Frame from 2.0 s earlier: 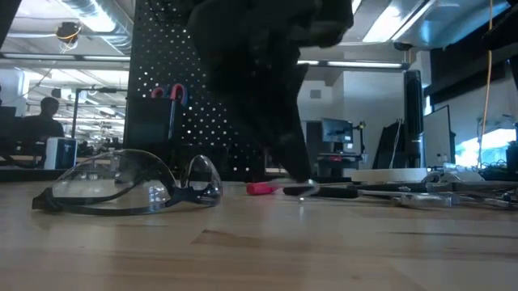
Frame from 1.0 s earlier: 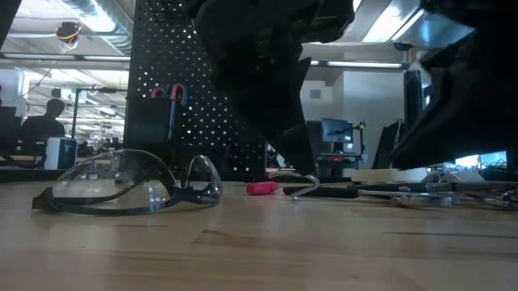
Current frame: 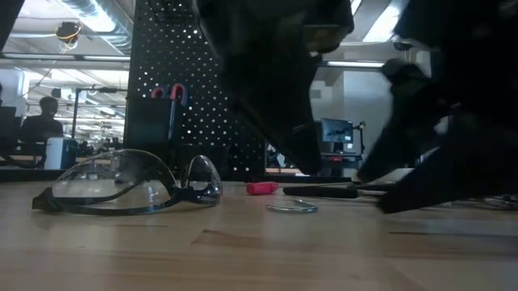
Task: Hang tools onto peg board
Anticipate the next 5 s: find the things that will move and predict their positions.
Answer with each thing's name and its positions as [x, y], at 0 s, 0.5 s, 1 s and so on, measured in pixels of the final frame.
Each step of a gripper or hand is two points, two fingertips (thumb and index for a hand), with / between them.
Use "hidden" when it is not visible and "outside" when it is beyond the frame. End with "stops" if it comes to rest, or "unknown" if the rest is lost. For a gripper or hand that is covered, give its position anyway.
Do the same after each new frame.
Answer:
metal hook: [292, 207] [291, 209] [295, 203] [299, 197] [302, 187] [301, 158] [300, 129] [279, 120] [252, 117] [225, 114] hidden
robot's left gripper: [312, 179]/[315, 179] [293, 219]/[302, 225] [289, 255]/[289, 256] [299, 200]/[299, 200] [314, 190]/[314, 190] [305, 162]/[305, 162] [207, 84]/[207, 84] [155, 76]/[155, 75] [134, 80]/[128, 72] [118, 121]/[112, 115] [151, 142]/[152, 134]
robot's right gripper: [380, 203]/[362, 177] [416, 204]/[396, 178] [383, 198]/[367, 170] [333, 211]/[322, 182] [309, 217]/[303, 199] [306, 199]/[306, 197] [304, 129]/[303, 129] [274, 84]/[274, 84] [230, 73]/[230, 73] [220, 110]/[221, 110] [215, 118]/[221, 120]

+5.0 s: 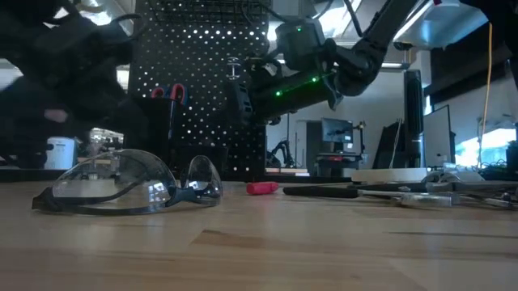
needle-nose pliers: [453, 188] [453, 188] [453, 188] [453, 188] [453, 188] [395, 133] [336, 78] [288, 42] [281, 83] [276, 107] [274, 107]
human hand on the left: outside outside outside outside outside outside outside [466, 151]/[461, 156] [427, 161]/[421, 167] [375, 167]/[369, 173] [303, 167]/[296, 174]
robot's left gripper: [151, 142]/[152, 134] [172, 137]/[174, 126] [196, 167]/[202, 160] [202, 175]/[209, 170] [200, 179]/[205, 174] [195, 181]/[196, 178] [211, 153]/[211, 148] [197, 61]/[194, 44] [192, 28]/[186, 19] [217, 27]/[210, 21] [245, 89]/[237, 98]
robot's right gripper: [215, 118]/[221, 120] [263, 75]/[266, 82] [336, 140]/[326, 142] [421, 161]/[401, 165] [427, 186]/[411, 183] [423, 181]/[420, 180] [302, 71]/[300, 73] [263, 30]/[261, 33] [267, 93]/[266, 96] [262, 104]/[261, 107] [260, 102]/[259, 105]

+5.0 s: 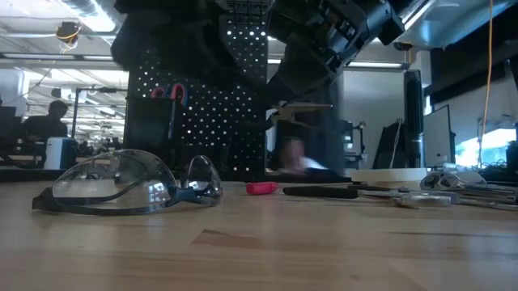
needle-nose pliers: [274, 107] [270, 100] [266, 93] [245, 62] [220, 26] [211, 14] [213, 18] [213, 15] [213, 10] [212, 6] [211, 5]
robot's left gripper: [245, 89]/[237, 98] [240, 100]/[238, 102] [231, 96]/[229, 97] [200, 54]/[199, 52] outside outside [217, 2]/outside outside outside outside outside
robot's right gripper: [260, 102]/[259, 105] [262, 100]/[261, 104] [293, 64]/[288, 74] [333, 57]/[327, 64] [269, 23]/[268, 25] [248, 12]/[248, 13] outside [250, 24]/[250, 24] [250, 30]/[251, 30] [250, 25]/[250, 25] [250, 18]/[250, 18]

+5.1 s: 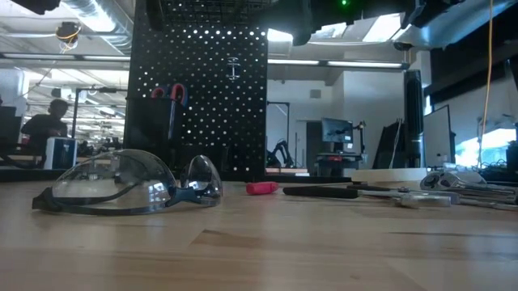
needle-nose pliers: [211, 5] [214, 9] [215, 14] [210, 14] [201, 7] [188, 3] [180, 2] [176, 3] [169, 11] [164, 16] [167, 25]
robot's left gripper: outside outside [227, 1]/outside [238, 23]/[239, 20] outside outside outside outside [194, 6]/outside [195, 20]/outside [215, 23]/outside
robot's right gripper: [250, 19]/[250, 19] [246, 32]/[246, 32] [249, 35]/[249, 34] [248, 30]/[248, 30] [254, 40]/[255, 40] outside outside outside outside outside outside

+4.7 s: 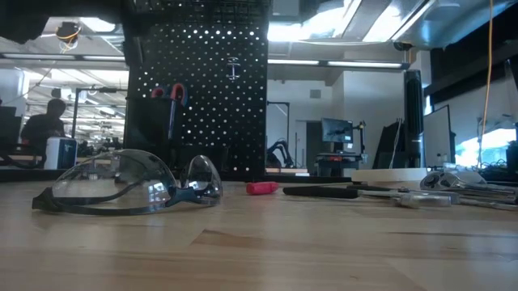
needle-nose pliers: [163, 15] [169, 32] [170, 30] [169, 16] [163, 7] [163, 40] [162, 46] [159, 62] [156, 86] [155, 108] [157, 121]
robot's left gripper: [196, 14]/outside [220, 34]/[221, 11] [221, 29]/[221, 18] outside outside [168, 39]/[169, 38] [168, 46]/[169, 45] [164, 55]/[166, 55] [163, 83]/[165, 83] [176, 99]/[181, 99] [183, 52]/[193, 52]
robot's right gripper: outside outside outside [233, 8]/outside [259, 46]/[267, 33] [270, 61]/[278, 53] [269, 61]/[277, 55] [269, 63]/[277, 58] [269, 63]/[277, 58] [267, 63]/[276, 59] [272, 72]/[279, 68]

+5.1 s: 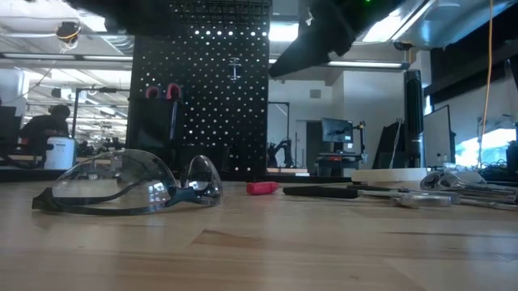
black-handled groove-joint pliers: [367, 196] [367, 196] [367, 196] [366, 196] [383, 186] [355, 112] [318, 73] [305, 206] [309, 207] [304, 206] [308, 177]
clear safety glasses: [128, 184] [128, 184] [128, 184] [128, 184] [126, 184] [125, 184] [119, 184] [85, 185] [70, 185] stops
robot's left gripper: [180, 40]/[188, 38] [146, 106]/[147, 95] [152, 140]/[153, 132] [153, 141]/[154, 133] [154, 140]/[155, 132] [161, 129]/[161, 116] [183, 108]/[184, 91] [182, 140]/[184, 128] [192, 113]/[192, 96] stops
robot's right gripper: [271, 73]/[276, 71] [315, 118]/[312, 120] [380, 166]/[374, 166] [381, 220]/[378, 214] [392, 201]/[390, 199] [351, 96]/[348, 99] [277, 47]/[277, 47] [299, 134]/[298, 135] [320, 187]/[316, 191] [296, 224]/[296, 220] [298, 202]/[298, 200]

